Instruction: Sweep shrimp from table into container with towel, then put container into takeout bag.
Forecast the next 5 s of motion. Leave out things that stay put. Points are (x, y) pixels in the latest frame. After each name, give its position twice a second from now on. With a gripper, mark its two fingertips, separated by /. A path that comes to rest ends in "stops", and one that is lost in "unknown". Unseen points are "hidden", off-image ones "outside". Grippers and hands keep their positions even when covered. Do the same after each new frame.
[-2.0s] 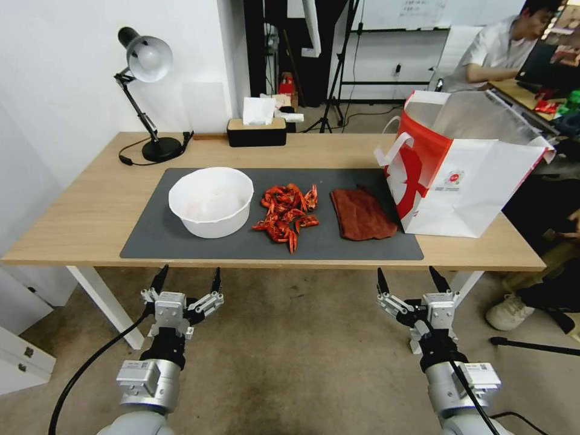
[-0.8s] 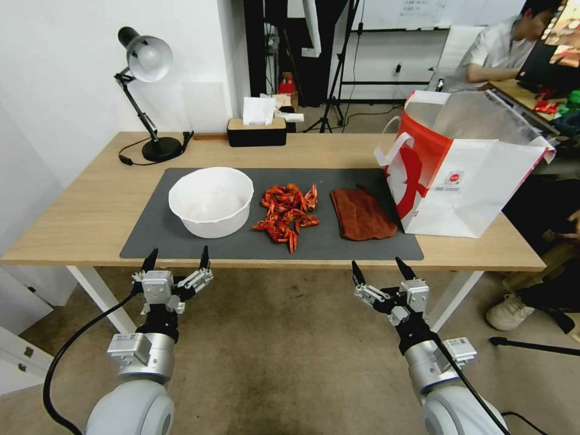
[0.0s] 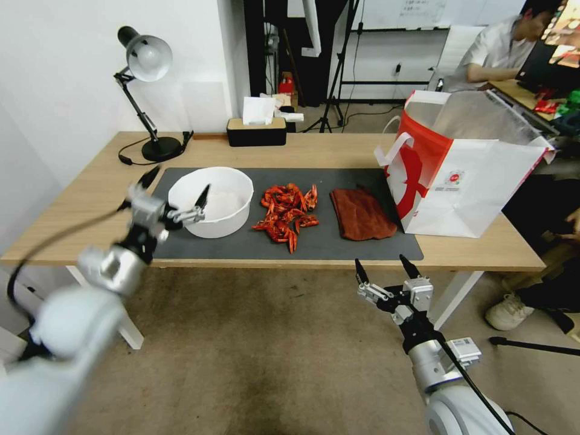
white plastic bowl: (211, 202) (211, 202) (211, 202) (211, 202) (214, 202) (217, 203) (217, 202) (214, 211) (261, 276) (262, 295) (265, 304)
robot's left gripper: (167, 165)/(211, 188) (201, 201)/(195, 247) (209, 194)/(193, 234) (214, 202)/(193, 237) (208, 205)/(188, 236) (204, 217)/(194, 231) (194, 231)/(194, 231) (181, 240)/(181, 240) (229, 337)/(229, 337) (218, 351)/(218, 351) (237, 311)/(237, 311)

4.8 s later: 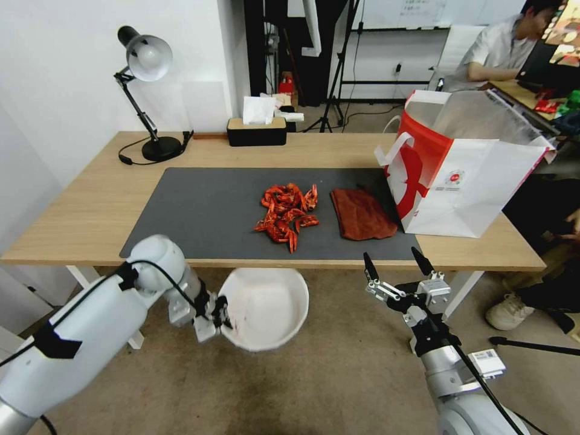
white plastic bowl: (263, 306) (268, 301) (271, 297) (268, 299) (265, 300) (264, 301) (264, 302) stops
reddish-brown towel: (362, 214) (362, 214) (362, 214) (362, 214) (362, 214) (362, 213) (362, 212) (351, 175) (334, 163) (316, 160) (312, 179)
robot's left gripper: (230, 327)/(230, 327) (240, 309)/(240, 309) (241, 318)/(241, 318) (239, 321)/(239, 321) stops
robot's right gripper: (413, 249)/(367, 255) (398, 244)/(357, 250) (389, 213)/(351, 216) (383, 208)/(346, 209) (381, 204)/(345, 202) (379, 212)/(349, 209) (369, 215)/(358, 213) (353, 177)/(350, 178) (322, 143)/(320, 146) (318, 159)/(316, 161) (314, 180)/(312, 182)

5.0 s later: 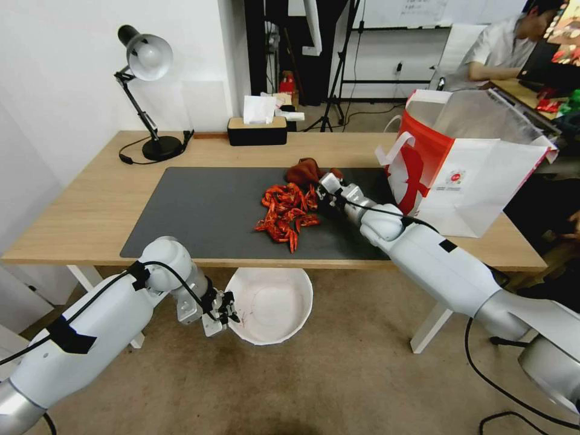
white plastic bowl: (268, 303) (269, 301) (275, 302) (283, 297) (287, 294) (287, 293) (287, 294) (288, 295) (288, 295) (286, 297) (280, 297)
pile of red shrimp: (286, 214) (287, 215) (288, 217) (287, 220) (285, 224) (282, 233) (279, 241) (276, 247) (274, 250) (272, 254) (271, 258)
reddish-brown towel: (312, 179) (310, 190) (314, 196) (311, 202) (307, 208) (310, 219) (316, 231) (320, 243) (321, 257) (321, 268) (327, 240)
robot's left gripper: (237, 320)/(237, 320) (238, 318)/(237, 318) (244, 319)/(244, 319) (251, 309)/(251, 309) (255, 310)/(255, 310) (255, 312)/(254, 312) (257, 313)/(257, 313) (257, 313)/(257, 313) (258, 313)/(257, 313) (256, 314)/(255, 314) (249, 317)/(249, 317)
robot's right gripper: (314, 180)/(312, 182) (310, 191)/(308, 193) (315, 198)/(313, 200) (311, 205)/(309, 208) (305, 215)/(303, 217) (309, 225)/(307, 227) (315, 238)/(313, 241) (318, 249)/(316, 251) (318, 263)/(317, 266) (320, 277)/(318, 280) (328, 248)/(326, 252)

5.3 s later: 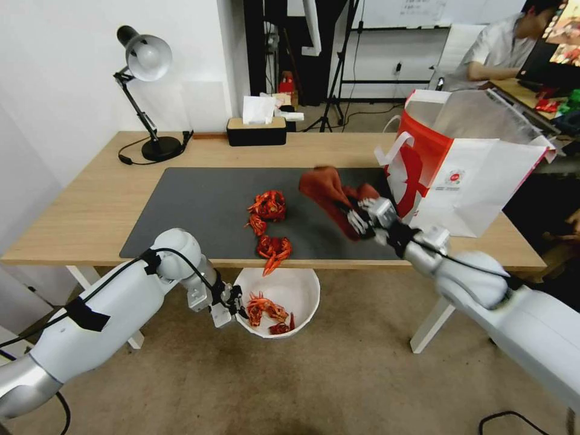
white plastic bowl: (275, 297) (269, 296) (264, 294) (264, 293) (263, 294) (263, 291) (263, 290) (256, 289) (251, 294) (254, 291) (257, 293)
pile of red shrimp: (270, 258) (268, 258) (266, 256) (266, 256) (265, 257) (261, 261) (259, 263) (257, 263) (255, 267) (256, 271) (256, 279)
reddish-brown towel: (335, 197) (305, 177) (283, 181) (278, 188) (275, 189) (272, 199) (270, 207) (268, 211) (266, 214) (264, 221) (266, 230)
robot's left gripper: (244, 317)/(244, 317) (236, 315)/(236, 315) (234, 314)/(234, 314) (234, 314)/(234, 314) (234, 314)/(234, 314) (234, 311)/(234, 311) (234, 310)/(233, 311) (225, 308)/(225, 308) (221, 314)/(221, 315) (224, 312)/(224, 312) (225, 312)/(225, 312)
robot's right gripper: (337, 193)/(335, 196) (293, 168)/(291, 170) (285, 181)/(284, 183) (282, 189)/(281, 191) (277, 191)/(276, 194) (275, 204)/(274, 207) (275, 211)/(274, 214) (273, 215)/(272, 218) (270, 218)/(269, 221) (266, 226)/(266, 228) (271, 236)/(270, 238)

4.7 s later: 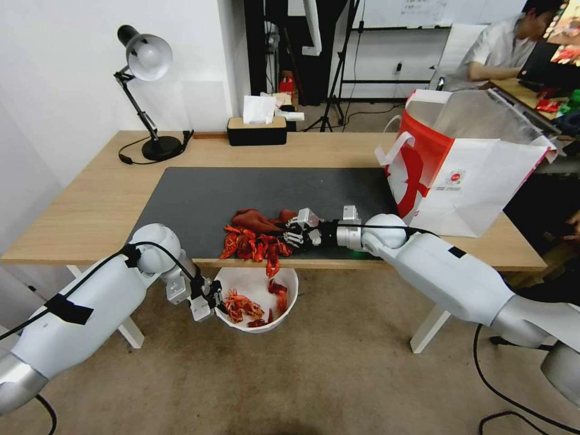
white plastic bowl: (256, 292) (257, 294) (257, 292) (258, 289) (257, 289) (253, 292) (245, 293) (235, 293) (225, 293) stops
pile of red shrimp: (256, 273) (256, 284) (255, 291) (255, 293) (254, 294) (250, 297) (244, 298) (236, 296) (228, 295) stops
reddish-brown towel: (264, 224) (267, 235) (271, 240) (275, 249) (280, 263) (282, 266) (275, 251) (264, 228) (253, 205) (237, 221) (228, 240)
robot's left gripper: (225, 312)/(225, 312) (226, 313)/(226, 313) (226, 310)/(226, 310) (228, 308)/(228, 308) (227, 307)/(227, 307) (223, 312)/(223, 312) (217, 317)/(217, 317) (200, 317)/(200, 317) (195, 314)/(195, 314) stops
robot's right gripper: (269, 230)/(268, 232) (274, 241)/(273, 244) (280, 247)/(279, 249) (281, 254)/(281, 257) (284, 267)/(284, 271) (284, 277)/(284, 280) (285, 233)/(284, 237) (269, 183)/(267, 185) (255, 204)/(254, 206) (241, 230)/(241, 233) (236, 250)/(235, 253)

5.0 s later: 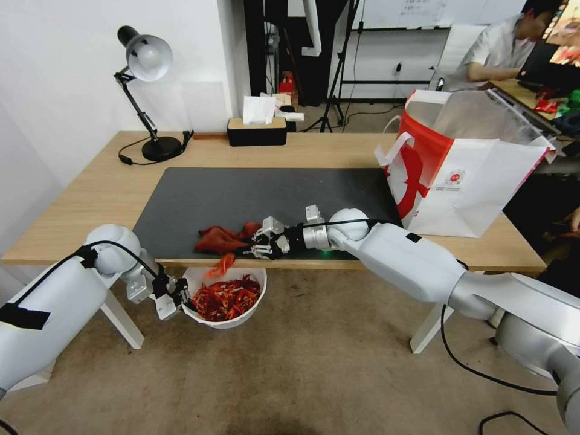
white plastic bowl: (223, 289) (223, 289) (225, 290) (228, 293) (230, 296) (232, 299) (233, 301) (238, 305) (237, 311) (247, 299) (266, 275)
pile of red shrimp: (226, 297) (226, 298) (227, 299) (229, 303) (232, 306) (234, 309) (235, 311) (240, 315) (239, 322) (250, 312) (272, 289)
reddish-brown towel: (228, 240) (223, 259) (228, 238) (278, 191) (333, 195) (329, 202) (325, 210) stops
robot's left gripper: (194, 310)/(194, 310) (195, 309)/(195, 309) (195, 311)/(195, 311) (198, 314)/(198, 315) (200, 318)/(200, 318) (201, 319)/(201, 319) (203, 322)/(203, 322) (207, 326)/(207, 326) (205, 332)/(205, 332) (216, 357)/(216, 357) (235, 324)/(235, 324)
robot's right gripper: (236, 250)/(235, 253) (228, 265)/(228, 268) (222, 242)/(221, 244) (293, 169)/(290, 170) (334, 189)/(323, 189) (347, 192)/(316, 194) (379, 175)/(341, 178) (413, 265)/(371, 272) (418, 290)/(378, 290) (416, 299)/(376, 298) (411, 303)/(371, 303)

